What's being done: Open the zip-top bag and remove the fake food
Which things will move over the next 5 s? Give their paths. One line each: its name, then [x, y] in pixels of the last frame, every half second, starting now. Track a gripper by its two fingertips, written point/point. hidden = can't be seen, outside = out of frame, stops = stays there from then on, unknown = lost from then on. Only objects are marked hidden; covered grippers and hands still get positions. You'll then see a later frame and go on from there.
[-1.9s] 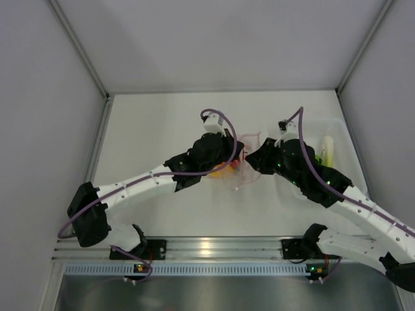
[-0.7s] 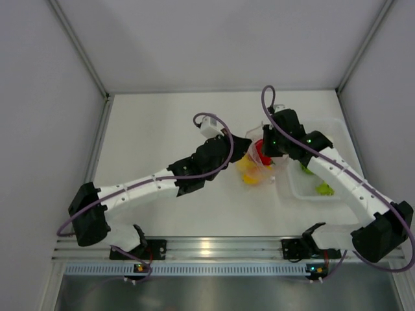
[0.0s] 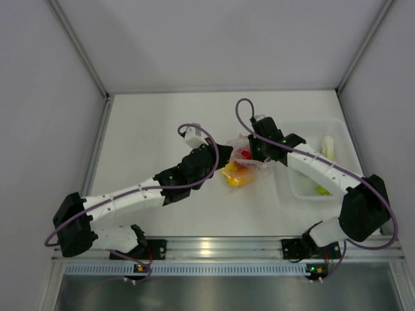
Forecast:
clear zip-top bag: [245, 162] [244, 163] [239, 162] [235, 162] [228, 163] [218, 171] [214, 177] [216, 180] [217, 182] [222, 176] [235, 173]
red chili pepper: [243, 163] [243, 162] hidden hidden hidden hidden [209, 181] [209, 183] [209, 185] [214, 179] [229, 177]
yellow lemon: [229, 168] [226, 171] [222, 172] [219, 174] [210, 181] [208, 190] [205, 197] [203, 200] [201, 200] [203, 189] [217, 185]
orange mango: [239, 178] [236, 178] [234, 178] [232, 179] [225, 181] [223, 184] [221, 190] [221, 195] [218, 198] [218, 195] [230, 195]
round red fruit: [244, 155] [241, 155] hidden hidden hidden [194, 188] [196, 187] [197, 187] [198, 188] [210, 175] [227, 169]
robot's left gripper: [230, 147]/[230, 147] [234, 153]/[235, 153] [242, 151]/[243, 151] [244, 150]/[244, 150] [241, 153]/[241, 153] [236, 155]/[236, 155] [230, 158]/[230, 158] [228, 164]/[228, 164] [224, 167]/[225, 167] [233, 146]/[233, 146] [245, 147]/[245, 147]
robot's right gripper: [252, 159]/[255, 158] [240, 159]/[245, 159] [238, 156]/[245, 156] [226, 154]/[233, 157] [213, 153]/[222, 158] [199, 157]/[211, 161] [206, 167]/[217, 168] [216, 176]/[224, 175] [213, 177]/[219, 176] [232, 175]/[238, 175] [254, 174]/[260, 174]

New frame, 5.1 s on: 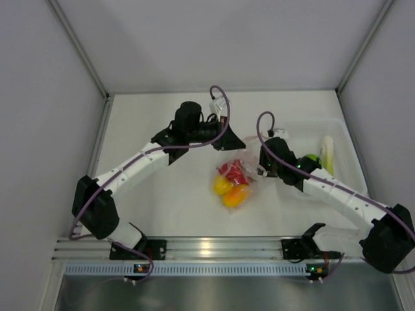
clear zip-top bag: [239, 174] [248, 174] [244, 175] [235, 177] [228, 178] [221, 178] [216, 184] [212, 185] [211, 186] [207, 185] [204, 183]
red chili pepper: [234, 178] [246, 177] [242, 176] [232, 176] [223, 176] [214, 178] [208, 185] [204, 186] [202, 187] [200, 186] [198, 182]
yellow lemon: [222, 185] [233, 184] [229, 183] [220, 182] [212, 183] [204, 186] [196, 193] [193, 196] [192, 197] [190, 195] [186, 190]
orange mango: [235, 196] [247, 195] [243, 195] [233, 195] [225, 194] [219, 196] [212, 203] [209, 205] [209, 206] [206, 204] [201, 200]
round red fruit: [231, 170] [244, 167] [240, 167] [230, 169] [221, 171] [211, 172] [203, 177] [200, 179] [198, 179] [194, 177] [191, 173]
robot's left gripper: [244, 145]/[245, 145] [240, 155]/[240, 155] [235, 154]/[235, 154] [234, 159]/[234, 159] [238, 160]/[238, 160] [235, 159]/[235, 159] [232, 163]/[232, 163] [229, 165]/[229, 165] [227, 165]/[227, 165] [222, 165]/[222, 165] [222, 167]/[222, 167]
robot's right gripper: [259, 167]/[265, 168] [263, 162]/[268, 162] [243, 170]/[249, 169] [235, 180]/[239, 177] [235, 170]/[239, 168] [228, 173]/[231, 173] [217, 184]/[221, 183] [214, 187]/[220, 184] [219, 191]/[226, 186] [215, 190]/[222, 185] [212, 186]/[218, 182]

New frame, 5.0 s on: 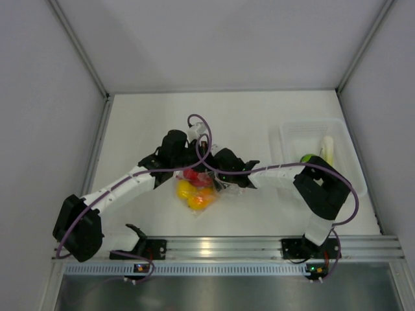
clear zip-top bag: [204, 183] [202, 184] [203, 185] [208, 184] [214, 183] [219, 182] [223, 181] [227, 181] [230, 180] [230, 178] [228, 176]
red chili pepper: [198, 182] [196, 185] [198, 186] [204, 184] [210, 182] [214, 180] [219, 178] [224, 175] [229, 172] [231, 171] [234, 171]
yellow lemon: [186, 190] [183, 195] [183, 196] [187, 193] [193, 190] [197, 188] [202, 186] [206, 185] [211, 184] stops
orange mango: [201, 200] [199, 202] [200, 203] [203, 202] [206, 200] [210, 198] [213, 196] [218, 193] [222, 191] [221, 190] [219, 188]
round red fruit: [191, 173] [187, 177] [187, 178] [193, 177] [201, 175] [206, 174] [211, 171] [217, 167] [222, 163] stops
robot's left gripper: [222, 167]/[222, 167] [223, 168]/[223, 168] [225, 172]/[225, 172] [233, 170]/[233, 170] [229, 165]/[229, 165] [234, 161]/[235, 161] [233, 165]/[233, 165] [230, 166]/[230, 166] stops
robot's right gripper: [212, 186]/[218, 182] [211, 186]/[213, 184] [212, 186]/[212, 186] [220, 184]/[220, 184] [229, 188]/[229, 188] [230, 182]/[230, 182] [236, 184]/[237, 184] [244, 181]/[244, 181] [241, 173]/[241, 173] [241, 173]/[241, 173] [246, 169]/[247, 169]

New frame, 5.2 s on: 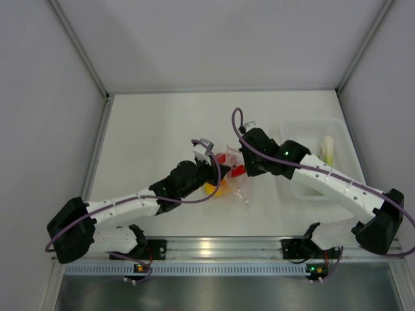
clear zip-top bag: [228, 175] [228, 170] [228, 169] [228, 168] [228, 169] [228, 170] [230, 170] [233, 170] [239, 171] [244, 172] [246, 170]
red chili pepper: [235, 171] [240, 161] [254, 154] [279, 143] [304, 136] [300, 148] [296, 159] [296, 159] hidden hidden [296, 159]
yellow lemon: [210, 183] [209, 181] [209, 180] [208, 179] [208, 180] [207, 180] [207, 179] [208, 178] [213, 180] [219, 182] [221, 179]
orange mango: [219, 188] [217, 184] [217, 183] [217, 183] [217, 183] [216, 185] [216, 185] [216, 186] [221, 187] [228, 189] [230, 186]
round red fruit: [220, 161] [219, 159] [218, 158] [217, 157] [217, 158] [217, 161] [217, 162] [219, 168] [223, 170] [229, 171] [232, 169]
robot's left gripper: [229, 167]/[229, 167] [229, 166]/[229, 166] [227, 162]/[227, 162] [229, 161]/[229, 161] [230, 160]/[230, 160] [233, 161]/[233, 161] [236, 159]/[236, 159] [241, 157]/[242, 157] [253, 154]/[253, 154] [259, 155]/[259, 155] [262, 150]/[262, 150]
robot's right gripper: [248, 168]/[249, 168] [252, 159]/[252, 159] [265, 153]/[266, 153] [295, 144]/[295, 144] [326, 138]/[326, 138] [306, 155]/[307, 156] [291, 149]/[313, 157] [270, 150]/[273, 150] [253, 154]/[254, 154] [259, 158]/[259, 158] [248, 164]/[248, 164]

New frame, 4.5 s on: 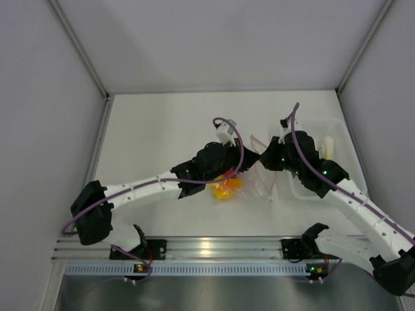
clear zip-top bag: [244, 172] [246, 170] [248, 169] [251, 170] [251, 171] [250, 172] [246, 173] [243, 173] [235, 174] [230, 176] [233, 176]
yellow lemon: [219, 182] [221, 179] [222, 179] [225, 180] [227, 181] [226, 181] [224, 181] [220, 180] [214, 181] [208, 183] [214, 183]
orange mango: [228, 189] [230, 186] [233, 186] [238, 188] [240, 189] [238, 189] [235, 189] [231, 189] [224, 189] [217, 192] [223, 193]
round red fruit: [229, 171] [232, 169] [235, 169] [240, 170] [242, 169] [240, 170] [238, 170] [234, 170] [228, 171] [222, 173] [226, 173]
robot's left gripper: [259, 155]/[259, 155] [262, 150]/[262, 150] [261, 154]/[262, 154] [251, 156]/[251, 156] [252, 156]/[252, 156] [253, 155]/[253, 155] [253, 155]/[254, 155] [251, 154]/[251, 154] [246, 156]/[246, 156] [247, 154]/[247, 154] [250, 153]/[250, 153]
robot's right gripper: [259, 158]/[259, 158] [248, 164]/[248, 164] [259, 158]/[259, 158] [278, 159]/[278, 159] [268, 156]/[268, 156] [256, 154]/[256, 154] [254, 159]/[254, 159] [243, 170]/[243, 170] [235, 178]/[235, 178] [227, 182]/[227, 182] [237, 175]/[237, 175]

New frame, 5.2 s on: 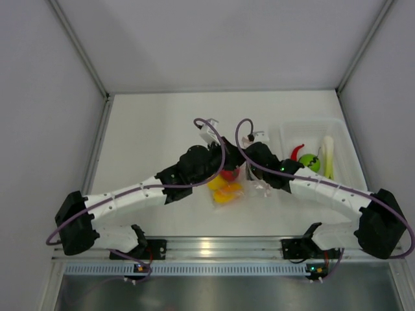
clear zip-top bag: [236, 176] [259, 164] [256, 169] [252, 175] [252, 176] [252, 175] [253, 174] [252, 172] [252, 171] [251, 170] [249, 168]
yellow lemon: [217, 182] [252, 177] [252, 178] [248, 178] [247, 177] [248, 175] [248, 173] [248, 172] [247, 172] [245, 172] [243, 170]
orange mango: [228, 193] [267, 181] [267, 185] [263, 190] [261, 190] [261, 188] [261, 186] [261, 184] [260, 183] [260, 182] [259, 178]
round red fruit: [230, 173] [252, 158] [252, 161] [250, 165] [251, 163] [251, 160] [252, 157] [251, 155] [250, 154] [249, 153] hidden
robot's left gripper: [251, 152]/[251, 152] [242, 151]/[242, 151] [231, 160]/[231, 160] [225, 164]/[225, 164] [227, 168]/[227, 168] [228, 169]/[228, 169] [231, 173]/[231, 173] [231, 175]/[231, 175] [230, 175]/[230, 175] [230, 177]/[230, 177] [227, 177]/[227, 177]
robot's right gripper: [248, 170]/[248, 170] [276, 151]/[276, 151] [263, 165]/[263, 165] [255, 182]/[258, 180] [255, 182]/[260, 181] [250, 174]/[255, 174] [249, 177]/[255, 179] [247, 171]/[256, 176] [245, 168]/[254, 175] [243, 166]/[254, 174] [239, 163]/[250, 171]

